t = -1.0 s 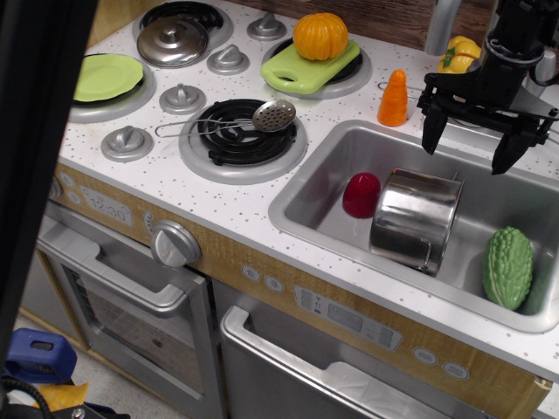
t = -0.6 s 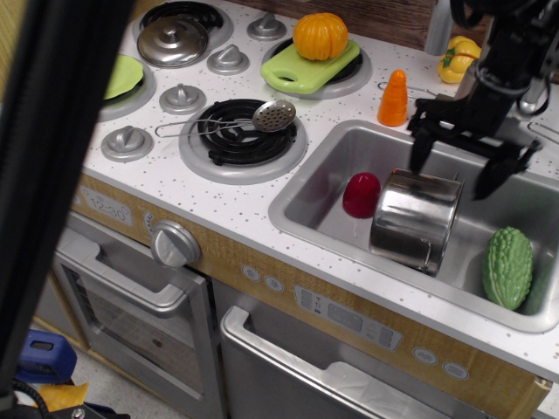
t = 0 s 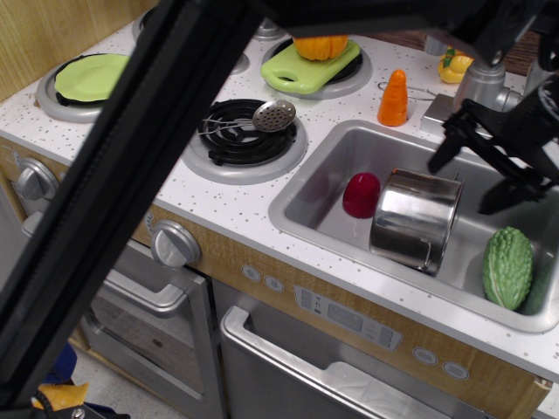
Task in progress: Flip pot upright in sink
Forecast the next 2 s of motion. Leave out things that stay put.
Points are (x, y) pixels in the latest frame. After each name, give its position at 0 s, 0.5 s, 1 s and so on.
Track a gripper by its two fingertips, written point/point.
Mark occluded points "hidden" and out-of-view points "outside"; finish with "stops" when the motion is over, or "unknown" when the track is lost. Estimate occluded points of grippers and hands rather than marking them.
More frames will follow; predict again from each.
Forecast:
stainless steel pot: (416, 221) (414, 221) (414, 224) (426, 229) (438, 234)
black robot gripper: (431, 171)/(481, 211) (400, 179)/(443, 225) (393, 191)/(429, 223) (385, 203)/(417, 224) (377, 216)/(405, 224)

